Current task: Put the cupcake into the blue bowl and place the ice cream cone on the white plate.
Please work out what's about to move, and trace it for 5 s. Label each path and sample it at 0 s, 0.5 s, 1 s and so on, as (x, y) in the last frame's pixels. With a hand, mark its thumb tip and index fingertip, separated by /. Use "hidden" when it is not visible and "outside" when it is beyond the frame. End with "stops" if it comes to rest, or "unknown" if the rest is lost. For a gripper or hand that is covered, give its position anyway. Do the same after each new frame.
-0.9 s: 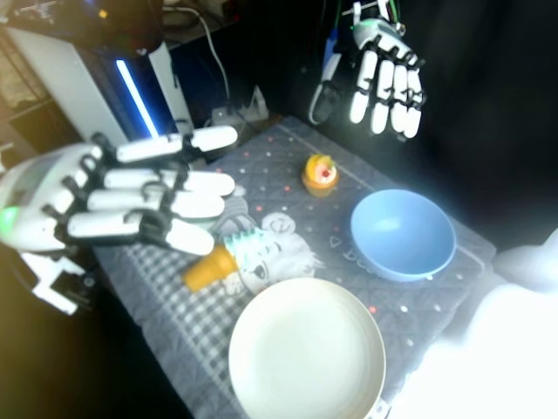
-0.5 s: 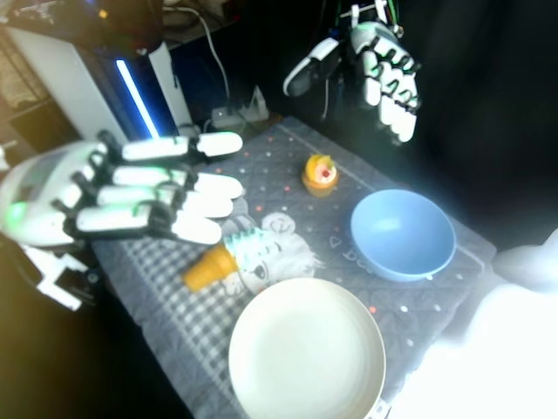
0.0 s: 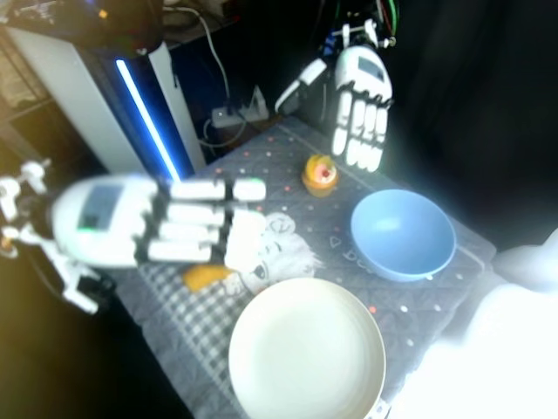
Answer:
left robot hand: (201, 199)/(265, 189) (201, 222)/(276, 222) (202, 232)/(278, 238) (203, 229)/(279, 243) (201, 213)/(276, 234) (198, 219)/(268, 241) (200, 228)/(266, 250) (203, 234)/(267, 257) (205, 242)/(264, 266) (208, 249)/(263, 272) (211, 252)/(254, 271)
right robot hand: (278, 111)/(337, 155) (282, 122)/(330, 175) (282, 127)/(326, 182) (282, 129)/(323, 186) (283, 131)/(324, 186) (287, 133)/(325, 186) (291, 135)/(324, 185) (295, 137)/(321, 184) (294, 142)/(314, 187) (297, 147)/(312, 192) (303, 151)/(313, 191)

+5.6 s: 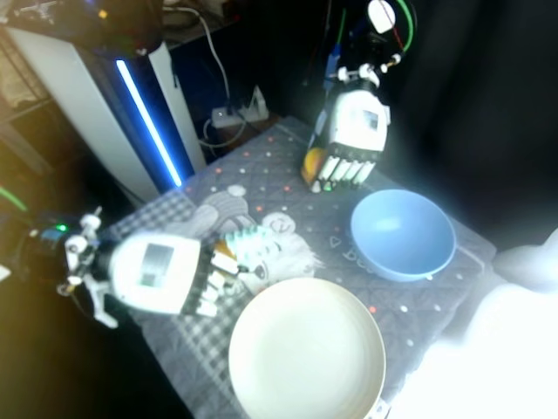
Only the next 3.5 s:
toy cupcake with fruit topping: (318, 169) (320, 166) (319, 155) (351, 139) (391, 170) (439, 225) (435, 233) (409, 246)
toy ice cream cone: (232, 256) (235, 241) (234, 233) (245, 243) (284, 300) (328, 336) (325, 330) (331, 314)
left robot hand: (215, 257)/(243, 271) (218, 242)/(248, 256) (215, 234)/(249, 249) (219, 247)/(254, 270) (248, 302)/(292, 347) (299, 336)/(340, 378) (301, 330)/(339, 372) (298, 294)/(367, 370)
right robot hand: (309, 156)/(315, 190) (310, 150)/(319, 188) (310, 139)/(316, 176) (337, 118)/(353, 162) (371, 160)/(405, 196) (412, 218)/(458, 253) (407, 227)/(448, 260) (393, 231)/(463, 278)

